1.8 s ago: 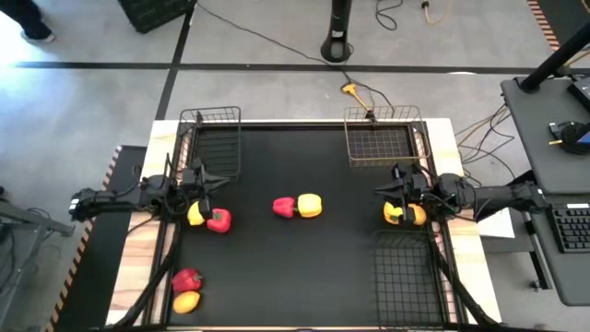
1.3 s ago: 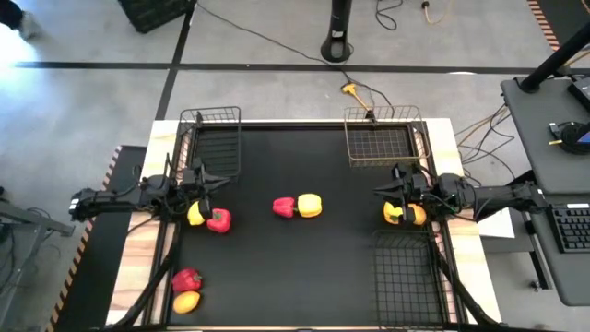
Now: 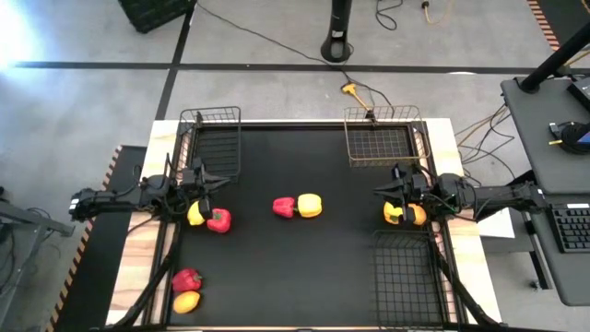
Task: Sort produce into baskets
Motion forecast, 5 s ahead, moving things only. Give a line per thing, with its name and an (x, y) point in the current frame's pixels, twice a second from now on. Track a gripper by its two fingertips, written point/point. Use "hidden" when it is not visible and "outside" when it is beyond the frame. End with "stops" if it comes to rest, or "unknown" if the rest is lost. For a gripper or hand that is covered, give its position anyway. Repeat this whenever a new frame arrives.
left gripper: (230, 179)/(230, 181) (230, 179)/(230, 181) (224, 173)/(224, 175) (229, 177)/(229, 179) (247, 181)/(247, 184) (266, 184)/(265, 190) (280, 190)/(277, 207) (283, 190)/(277, 219) (283, 194)/(278, 224) (284, 197)/(280, 221) (280, 194)/(275, 213)

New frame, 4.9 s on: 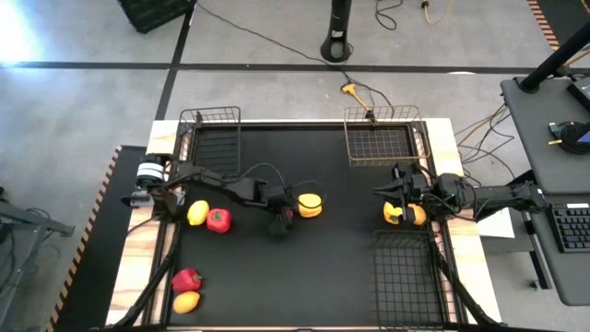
red bell pepper: (284, 207) (257, 182) (229, 157) (217, 147) stops
left gripper: (285, 199)/(281, 219) (260, 175)/(252, 191) (234, 151)/(224, 164) (223, 142)/(210, 153) (222, 143)/(207, 153) (221, 144)/(205, 153) (225, 143)/(202, 156) (224, 138)/(198, 154) (220, 139)/(198, 158) (218, 157)/(199, 179) (220, 201)/(204, 227)

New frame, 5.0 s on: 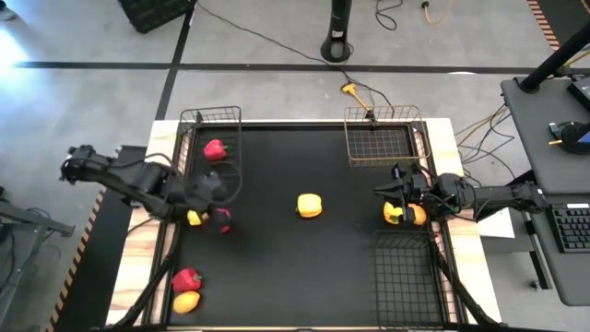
red bell pepper: (218, 220) hidden hidden hidden (223, 220) hidden (230, 149) (223, 151) (214, 155) (209, 160) (210, 161)
left gripper: (220, 201)/(204, 227) (229, 212)/(212, 237) (230, 212)/(215, 236) (229, 212)/(217, 233) (228, 213)/(219, 231) (231, 209)/(225, 225) (232, 166)/(229, 185) (227, 143)/(220, 160) (220, 149)/(207, 162) (216, 154)/(203, 167) (217, 154)/(203, 168)

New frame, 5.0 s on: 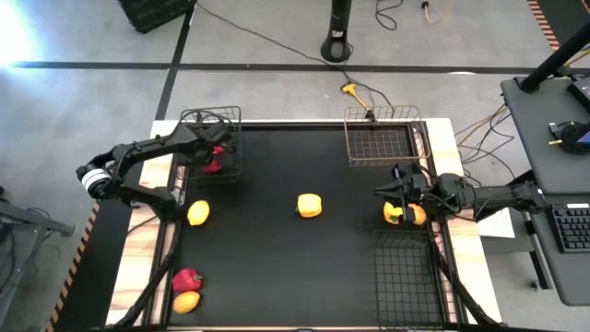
red bell pepper: (186, 280) (186, 280) (186, 280) (186, 280) (186, 280) (186, 280) (186, 280) (186, 280) (188, 275) (201, 261) (247, 220)
left gripper: (217, 154)/(203, 168) (220, 153)/(202, 171) (219, 170)/(202, 189) (217, 187)/(201, 208) (216, 204)/(201, 226) (205, 273)/(180, 289) (202, 277)/(180, 296) (200, 274)/(180, 294) (200, 269)/(183, 286) (210, 255)/(197, 270) (249, 197)/(240, 214)

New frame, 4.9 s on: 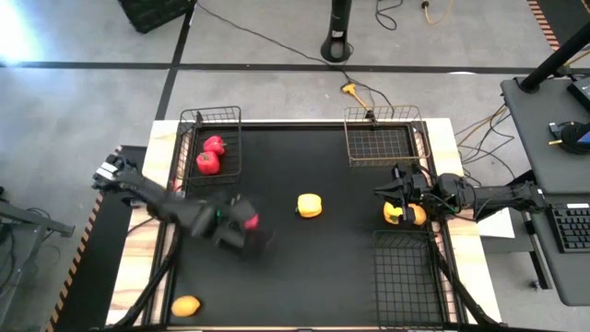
red bell pepper: (247, 220) hidden hidden hidden hidden hidden hidden (209, 131) stops
left gripper: (252, 212)/(243, 230) (240, 138)/(227, 151) (230, 124)/(216, 135) (222, 124)/(208, 135) (219, 125)/(204, 136) (225, 126)/(203, 142) (238, 138)/(219, 159) (257, 186)/(264, 215) (259, 238)/(252, 268) (286, 220)/(283, 245) (305, 199)/(309, 222)

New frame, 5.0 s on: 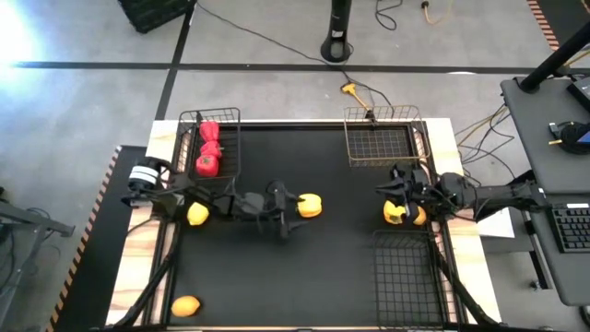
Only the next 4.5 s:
yellow bell pepper: (309, 205) (309, 205) (309, 205) (309, 205) (309, 205) (298, 202) (301, 202) (327, 178) (354, 153) (381, 129)
left gripper: (305, 199)/(309, 222) (296, 196)/(298, 219) (279, 216)/(277, 241) (279, 213)/(276, 238) stops
right gripper: (375, 187)/(375, 191) (366, 187)/(366, 192) (329, 189)/(333, 196) (314, 191)/(319, 213) (303, 192)/(309, 218) (298, 192)/(303, 217) (299, 194)/(303, 213) (328, 170)/(327, 187) (356, 146)/(350, 161) (385, 123)/(373, 135)

